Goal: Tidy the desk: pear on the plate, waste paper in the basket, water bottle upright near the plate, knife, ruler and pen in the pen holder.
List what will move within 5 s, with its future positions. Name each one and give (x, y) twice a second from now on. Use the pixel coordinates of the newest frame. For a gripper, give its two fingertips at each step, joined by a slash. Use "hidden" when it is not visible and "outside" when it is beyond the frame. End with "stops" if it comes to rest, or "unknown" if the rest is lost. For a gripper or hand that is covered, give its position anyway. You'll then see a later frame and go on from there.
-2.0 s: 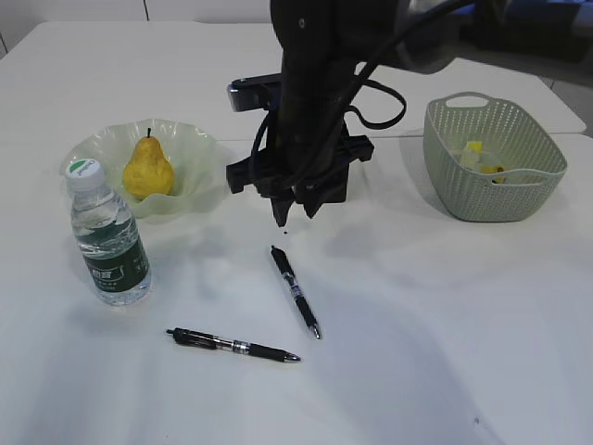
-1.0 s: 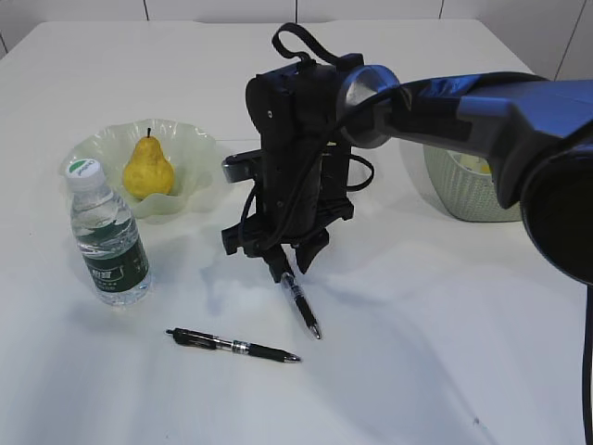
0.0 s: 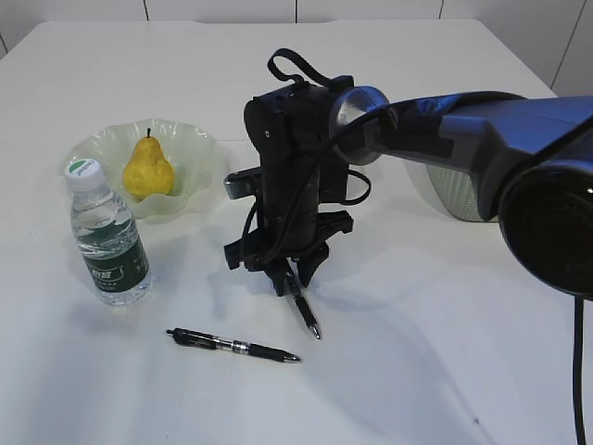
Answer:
black pen: (296, 291) (296, 287) (318, 209) (340, 131) (345, 87) (333, 81) (324, 83) (321, 100) (319, 117) (317, 135) (316, 147)
robot's right gripper: (280, 288)/(303, 280) (288, 284)/(294, 281) (297, 196)/(304, 194) (347, 97)/(355, 96) (328, 70)/(335, 68) (330, 63)/(336, 62) (319, 71)/(325, 69) (314, 85)/(320, 84) (316, 116)/(321, 115) (316, 125)/(324, 123) (308, 110)/(328, 105)

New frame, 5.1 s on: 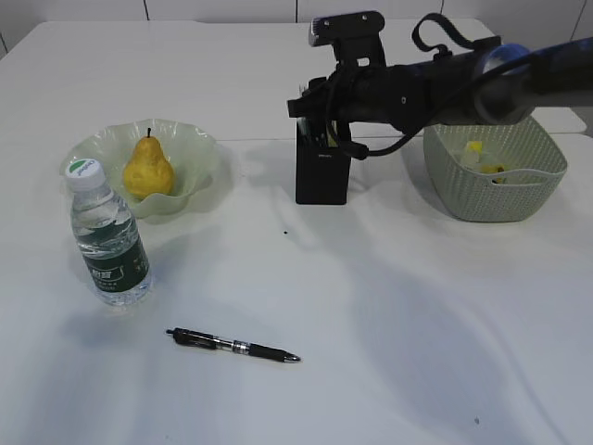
black pen: (233, 345) (233, 345) (233, 345) (233, 345) (233, 345) (233, 345) (233, 345) (233, 345) (233, 345) (233, 348) (243, 325)
robot's right gripper: (308, 101)/(329, 96) (326, 60)/(350, 56) (293, 125)/(318, 114) (248, 219)/(268, 198) (218, 303)/(232, 277) (202, 339)/(212, 312) (200, 350)/(210, 322) (214, 358)/(222, 331) (213, 357)/(221, 335) (216, 350)/(220, 339) (217, 349)/(220, 340)

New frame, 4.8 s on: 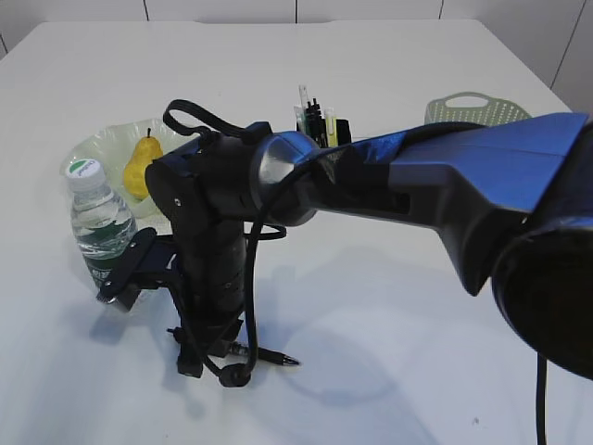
black pen: (233, 348) (262, 276) (309, 186) (331, 89) (315, 62) (309, 86) (309, 111) (311, 128) (313, 144) stops
robot's right gripper: (217, 349)/(220, 340) (227, 297)/(231, 290) (299, 180)/(305, 175) (327, 85)/(333, 81) (307, 47)/(314, 45) (302, 72)/(308, 70) (302, 93)/(308, 91) (302, 102)/(308, 100) (297, 104)/(313, 99) (296, 68)/(313, 64) (295, 49)/(313, 45)

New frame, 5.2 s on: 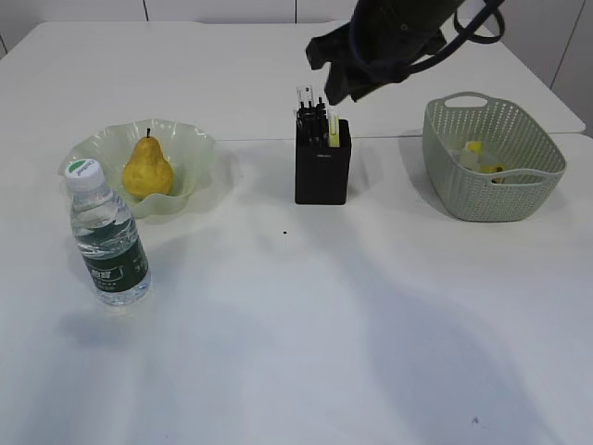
robot's right gripper: (333, 95)/(353, 92) (400, 115)/(421, 110) (480, 101)/(503, 98) (530, 145)/(555, 142) (560, 165)/(586, 160) outside outside outside stops

